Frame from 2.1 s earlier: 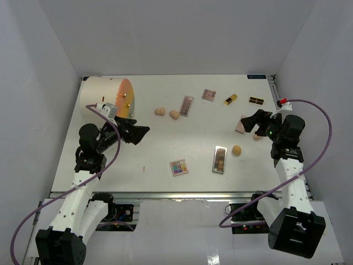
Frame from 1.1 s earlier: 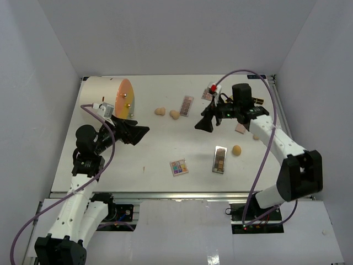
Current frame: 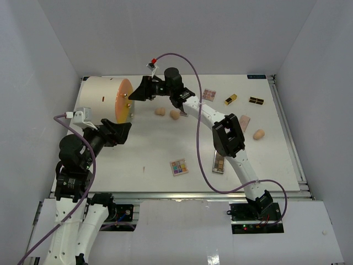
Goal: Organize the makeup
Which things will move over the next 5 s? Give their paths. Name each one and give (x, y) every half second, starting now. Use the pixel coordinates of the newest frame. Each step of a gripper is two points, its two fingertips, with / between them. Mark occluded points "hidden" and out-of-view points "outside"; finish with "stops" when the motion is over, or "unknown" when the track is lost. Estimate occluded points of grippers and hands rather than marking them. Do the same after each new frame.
orange drawer with gold knob: (116, 98) (116, 98) (116, 98) (116, 98) (120, 98) (129, 99) (133, 100) stops
robot's left gripper: (114, 123)/(130, 123) (114, 125)/(129, 124) (114, 126)/(130, 125) (114, 126)/(130, 125) (113, 126)/(129, 124) (109, 120)/(126, 117) (110, 120)/(127, 117) (129, 119)/(143, 120) (174, 132)/(188, 136) (178, 114)/(189, 117) (174, 111)/(182, 114)
robot's right gripper: (128, 98)/(133, 97) (123, 100)/(128, 99) (122, 97)/(126, 96) (123, 96)/(126, 95) (126, 96)/(128, 95) (145, 100)/(147, 99) (147, 101)/(153, 98) (180, 111)/(184, 105) (215, 129)/(220, 119) (225, 129)/(231, 119) (225, 129)/(231, 120)

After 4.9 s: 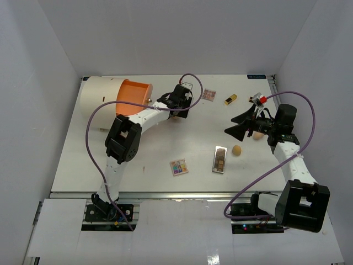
beige gourd-shaped makeup sponge: (174, 114) (174, 114) (174, 112) (172, 94) (139, 93) hidden hidden (142, 95) stops
yellow-orange egg-shaped makeup sponge: (237, 150) (237, 150) (237, 150) (237, 150) (237, 150) (237, 150) (237, 150) (237, 150) (237, 150) (232, 145) (223, 133)
robot's left gripper: (174, 110)/(183, 113) (176, 113)/(177, 113) (179, 113)/(180, 114) (166, 90)/(166, 90) (137, 91)/(137, 91) (136, 91)/(139, 91) (129, 87)/(144, 88) (138, 102)/(153, 107) (147, 130)/(157, 138) (150, 137)/(158, 145) (161, 138)/(166, 144)
robot's right gripper: (225, 129)/(231, 120) (225, 129)/(231, 120) (225, 129)/(231, 119) (225, 130)/(231, 120) (225, 130)/(231, 120) (225, 130)/(231, 120) (225, 130)/(233, 121) (233, 137)/(248, 130) (230, 152)/(239, 145) (235, 147)/(237, 145) (222, 130)/(222, 129)

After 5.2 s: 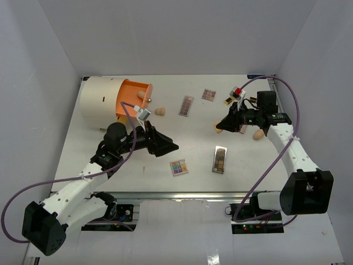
yellow-orange egg-shaped makeup sponge: (218, 128) (213, 124) (212, 125) (202, 115) (176, 94) hidden (126, 108) (124, 109) stops
robot's left gripper: (172, 140)/(178, 146) (197, 134)/(204, 139) (206, 130)/(213, 134) (205, 129)/(213, 133) (160, 127)/(174, 135) (119, 140)/(134, 143) (121, 143)/(137, 144) (148, 135)/(163, 139) (176, 116)/(188, 121) (164, 110)/(175, 115) (159, 106)/(169, 112)
robot's right gripper: (216, 126)/(217, 125) (210, 123)/(211, 122) (210, 124)/(210, 123) (210, 119)/(210, 118) (173, 92)/(174, 90) (129, 98)/(130, 95) (128, 104)/(135, 90) (168, 88)/(174, 72) (223, 123)/(231, 115) stops

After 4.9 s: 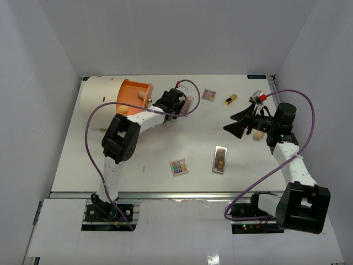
beige gourd-shaped makeup sponge: hidden hidden hidden hidden (158, 90) hidden (136, 102) stops
robot's left gripper: (161, 105)/(172, 111) (161, 109)/(165, 111) (167, 111)/(168, 112) (178, 99)/(180, 100) (157, 86)/(159, 87) (134, 81)/(136, 81) (127, 86)/(142, 87) (127, 91)/(146, 94) (130, 114)/(147, 120) (126, 117)/(143, 124) (125, 117)/(143, 125)
robot's right gripper: (224, 126)/(230, 117) (224, 126)/(230, 117) (224, 126)/(230, 117) (224, 126)/(230, 117) (224, 126)/(230, 117) (224, 126)/(230, 117) (224, 127)/(231, 117) (234, 119)/(248, 115) (249, 132)/(267, 134) (255, 134)/(266, 136) (257, 133)/(261, 133)

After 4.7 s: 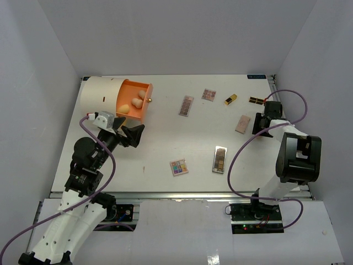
orange drawer with gold knob: (133, 100) (133, 100) (133, 100) (133, 100) (133, 100) (133, 100) (133, 100) (133, 100) (133, 100) (129, 99) (120, 98)
peach teardrop makeup sponge: (259, 134) hidden (211, 109) (171, 95) (139, 88) (128, 90) (126, 96) hidden hidden (125, 96) (121, 97)
robot's left gripper: (125, 117)/(143, 124) (125, 117)/(143, 125) (122, 117)/(141, 125) (113, 116)/(133, 121) (103, 116)/(124, 118) (104, 115)/(124, 118) (127, 113)/(143, 120) (170, 97)/(172, 98) (165, 104)/(168, 105) (146, 97)/(159, 103) (131, 91)/(148, 98)
robot's right gripper: (256, 133)/(264, 135) (257, 132)/(258, 132) (232, 114)/(232, 114) (167, 84)/(167, 84) (137, 92)/(137, 91) (132, 96)/(137, 87) (149, 91)/(153, 81) (203, 118)/(208, 112) (208, 118)/(213, 111) stops

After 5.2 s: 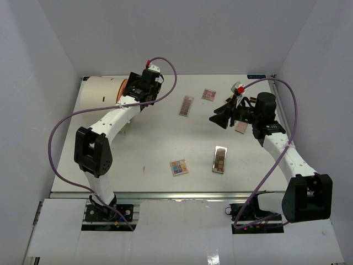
cream cylindrical makeup organizer: (107, 103) (107, 103) (107, 103) (107, 103) (107, 103) (106, 103) (106, 103) (107, 103) (112, 103) (116, 104) (118, 105)
orange drawer with gold knob: (116, 98) (116, 98) (116, 98) (116, 98) (116, 98) (115, 98) (115, 98) (116, 98) (122, 99) (126, 100) (128, 100)
yellow drawer with gold knob: hidden (119, 106) hidden (119, 106) (119, 106) (118, 106) (118, 106) (120, 106) (137, 107) (143, 109) (144, 109)
robot's left gripper: (127, 91)/(144, 97) (127, 91)/(145, 97) (135, 103)/(154, 107) (116, 111)/(136, 114) (111, 119)/(130, 120) (109, 124)/(128, 124) (110, 125)/(129, 125) (111, 125)/(130, 125) (113, 125)/(132, 124) (112, 120)/(132, 117) (111, 112)/(130, 110)
robot's right gripper: (209, 118)/(214, 111) (209, 118)/(214, 111) (190, 127)/(193, 120) (140, 118)/(146, 112) (130, 109)/(136, 105) (125, 110)/(131, 107) (126, 108)/(129, 105) (129, 107)/(131, 105) (148, 109)/(149, 108) (154, 112)/(155, 110) (154, 112)/(155, 111)

